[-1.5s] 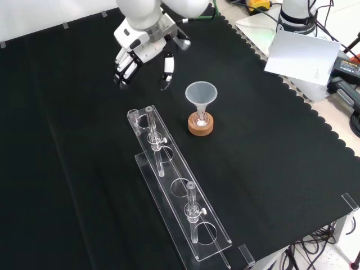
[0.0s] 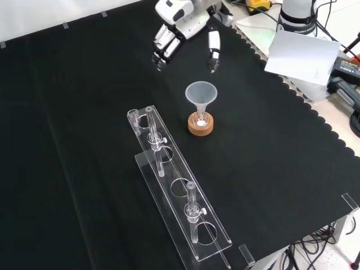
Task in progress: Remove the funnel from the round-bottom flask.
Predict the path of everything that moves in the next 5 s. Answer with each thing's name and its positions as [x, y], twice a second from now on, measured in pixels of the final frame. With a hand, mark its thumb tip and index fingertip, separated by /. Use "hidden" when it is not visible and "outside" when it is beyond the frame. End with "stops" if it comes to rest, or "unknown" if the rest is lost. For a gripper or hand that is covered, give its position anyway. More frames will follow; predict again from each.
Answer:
translucent plastic funnel: [201, 96] [201, 96] [201, 96] [201, 96] [201, 96] [200, 96] [201, 96] [202, 94] [204, 91] [205, 84] [208, 74]
white five-fingered robot hand: [212, 72]/[160, 70] [224, 80]/[170, 81] [231, 88]/[176, 91] [227, 94]/[175, 99] [223, 98]/[174, 106] [222, 100]/[175, 110] [221, 100]/[178, 110] [220, 98]/[181, 106] [222, 96]/[184, 102] [223, 89]/[184, 94] [226, 81]/[187, 84]

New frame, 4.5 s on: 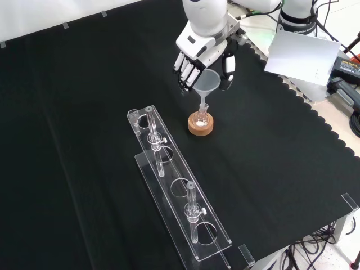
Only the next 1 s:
translucent plastic funnel: [205, 84] [208, 74] [209, 61]
white five-fingered robot hand: [223, 89]/[184, 94] [226, 81]/[187, 84] [228, 69]/[186, 71]

